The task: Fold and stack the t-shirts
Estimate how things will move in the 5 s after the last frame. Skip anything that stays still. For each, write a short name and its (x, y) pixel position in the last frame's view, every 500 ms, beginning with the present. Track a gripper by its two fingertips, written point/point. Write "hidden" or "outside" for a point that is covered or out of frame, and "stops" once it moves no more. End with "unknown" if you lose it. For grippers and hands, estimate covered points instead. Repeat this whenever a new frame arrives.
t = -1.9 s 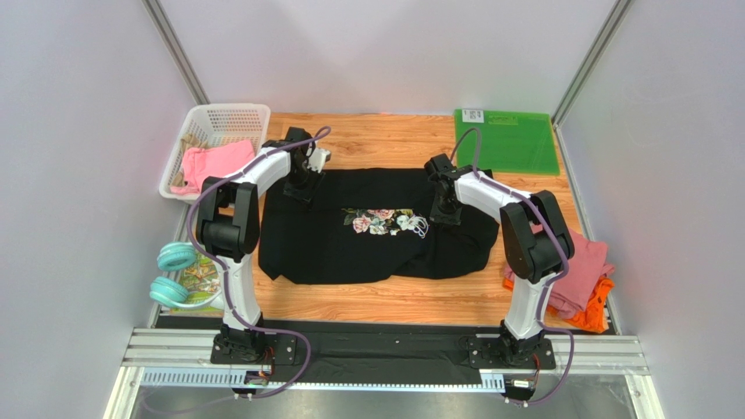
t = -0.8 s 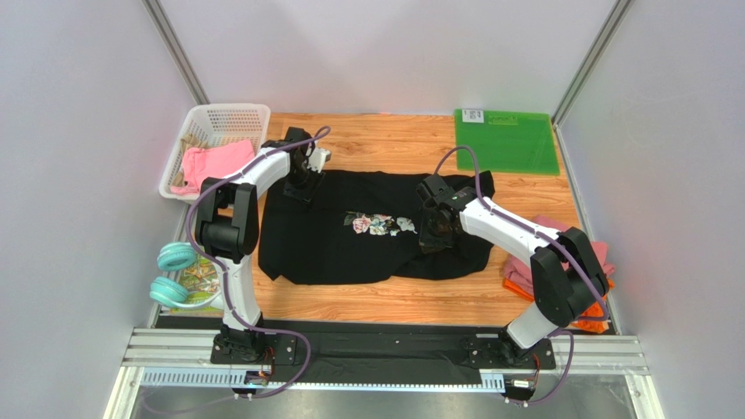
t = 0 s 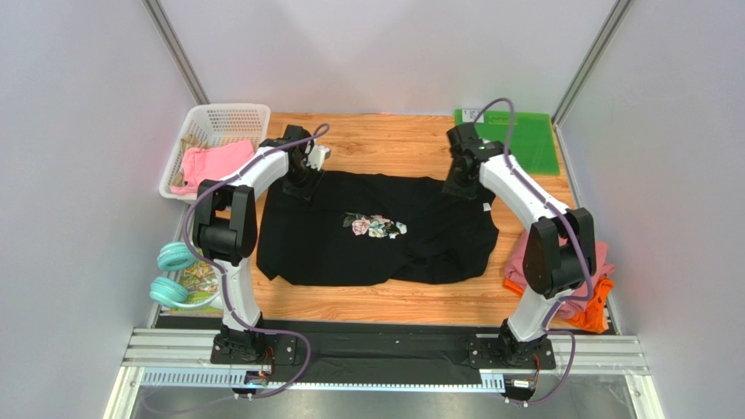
black t-shirt with floral print: (374, 228) (374, 228) (384, 224) (390, 223) (391, 222) (391, 222) (391, 222) (391, 222) (391, 222) (388, 217) (388, 215)
robot's left gripper: (302, 201)/(312, 206) (293, 182)/(304, 186) (295, 190)/(305, 194) (294, 192)/(305, 195) (295, 168)/(306, 173) (309, 182)/(321, 188) (310, 195)/(322, 199) (303, 195)/(314, 199) (298, 195)/(310, 198) (299, 181)/(310, 185) (292, 178)/(304, 182)
robot's right gripper: (448, 198)/(454, 200) (470, 203)/(473, 204) (490, 192)/(492, 193) (494, 187)/(497, 189) (490, 170)/(493, 171) (483, 174)/(487, 176) (460, 182)/(463, 183) (465, 180)/(467, 182) (475, 178)/(478, 180) (468, 168)/(471, 170) (472, 142)/(478, 147)

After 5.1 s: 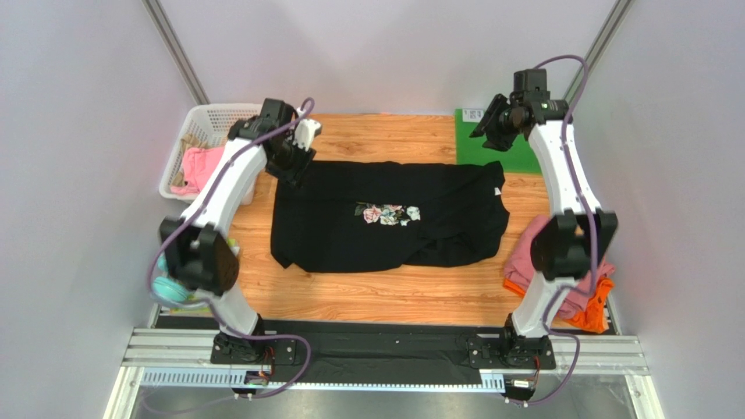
robot's left gripper: (289, 180)/(302, 187) (276, 260)/(284, 269) (278, 255)/(288, 266) (277, 249)/(290, 262) (283, 252)/(283, 252) (281, 247)/(281, 247) (275, 255)/(275, 255) (272, 239)/(285, 250) (295, 200)/(310, 211) (299, 182)/(314, 190) (296, 191)/(311, 198)
robot's right gripper: (472, 137)/(483, 145) (448, 264)/(459, 267) (444, 262)/(460, 266) (447, 266)/(461, 268) (455, 261)/(455, 261) (464, 269)/(464, 269) (465, 284)/(465, 284) (454, 250)/(464, 253) (472, 216)/(479, 218) (475, 204)/(481, 206) (479, 205)/(485, 207)

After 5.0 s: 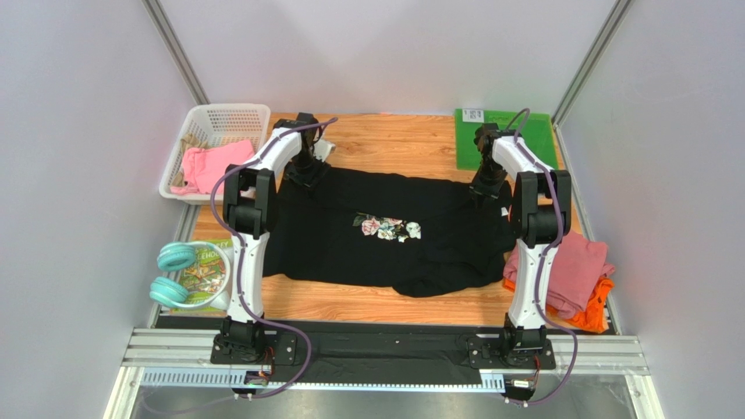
robot's left gripper: (297, 191)/(311, 198) (291, 183)/(306, 189) (288, 173)/(304, 179) (292, 237)/(305, 246) (282, 245)/(297, 257) (268, 250)/(285, 259) (262, 253)/(281, 263) (263, 269)/(278, 277) (272, 263)/(272, 263) stops
robot's right gripper: (480, 205)/(485, 208) (476, 185)/(481, 188) (478, 167)/(490, 175) (472, 268)/(484, 274) (470, 263)/(485, 269) (473, 262)/(487, 268) (474, 262)/(488, 268) (474, 262)/(487, 267) (477, 262)/(481, 263) (479, 265)/(479, 265) (470, 286)/(470, 286)

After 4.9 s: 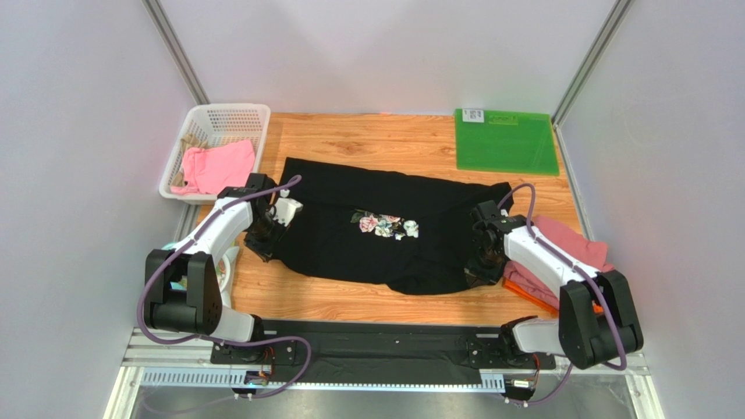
black t-shirt with floral print: (391, 228) (391, 228) (392, 214) stops
robot's left gripper: (268, 260)/(268, 260) (265, 253)/(265, 253) (276, 198)/(276, 198) (264, 201)/(286, 215) (275, 191)/(298, 210) (287, 221)/(307, 238) (289, 202)/(309, 219) (285, 213)/(304, 229) stops
robot's right gripper: (470, 285)/(470, 285) (473, 265)/(473, 265) (480, 243)/(480, 243) (473, 218)/(483, 224) (475, 209)/(488, 216) (444, 236)/(458, 241) (422, 249)/(436, 253) (420, 254)/(426, 255) (408, 255)/(420, 258) (412, 259)/(412, 259) (429, 212)/(429, 212)

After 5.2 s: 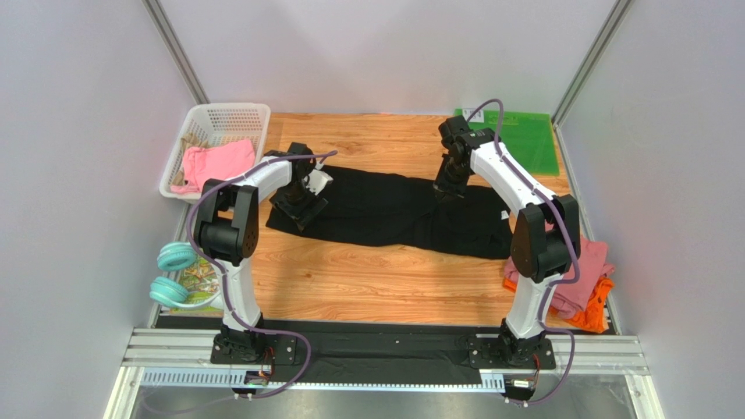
robot's left gripper: (283, 215)/(303, 231) (283, 215)/(302, 231) (274, 192)/(296, 208) (276, 201)/(298, 215) (277, 211)/(293, 222) (280, 209)/(288, 214) (283, 207)/(283, 207) (279, 187)/(280, 187) (276, 207)/(282, 211) stops

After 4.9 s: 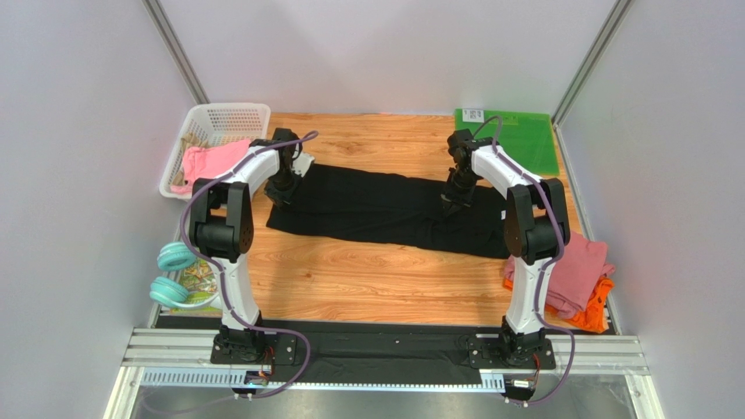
robot's left gripper: (281, 208)/(281, 208) (280, 191)/(280, 191) (275, 210)/(284, 214) (275, 206)/(282, 209) (282, 207)/(282, 207) (280, 205)/(280, 205) (279, 200)/(279, 200) (280, 185)/(280, 185) (276, 189)/(276, 189) (263, 178)/(290, 188) (303, 193)/(327, 206)
robot's right gripper: (448, 214)/(448, 214) (448, 210)/(448, 210) (448, 210)/(448, 210) (448, 211)/(448, 211) (448, 210)/(448, 210) (448, 211)/(448, 211) (447, 211)/(447, 211) (450, 198)/(450, 198) (446, 204)/(449, 205) (447, 188)/(459, 193) (446, 231)/(456, 234)

